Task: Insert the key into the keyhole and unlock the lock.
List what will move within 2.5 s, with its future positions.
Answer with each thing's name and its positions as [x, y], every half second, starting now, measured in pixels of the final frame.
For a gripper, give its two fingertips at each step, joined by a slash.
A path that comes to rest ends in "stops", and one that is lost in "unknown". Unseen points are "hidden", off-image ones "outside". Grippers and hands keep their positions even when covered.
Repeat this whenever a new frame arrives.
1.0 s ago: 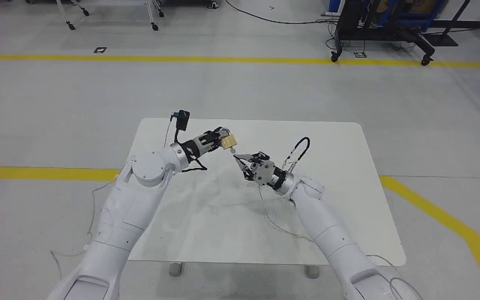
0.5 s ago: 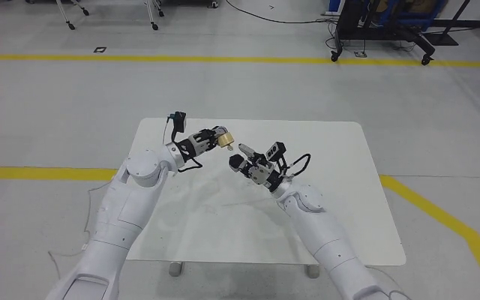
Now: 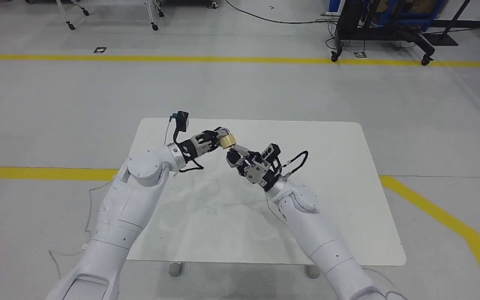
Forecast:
brass padlock: [226, 138] [227, 138] [227, 139] [231, 149] [237, 171] [232, 177]
small silver key: [231, 148] [233, 148] [234, 148] [238, 158] [240, 180] [232, 187]
robot's left gripper: [228, 131]/[228, 131] [231, 133]/[231, 133] [229, 132]/[229, 132] [228, 138]/[228, 138] [237, 167]/[237, 167] [222, 167]/[246, 153]
robot's right gripper: [235, 143]/[228, 152] [232, 148]/[232, 148] [237, 146]/[236, 146] [272, 129]/[244, 155] [303, 127]/[269, 150] [307, 125]/[271, 147]

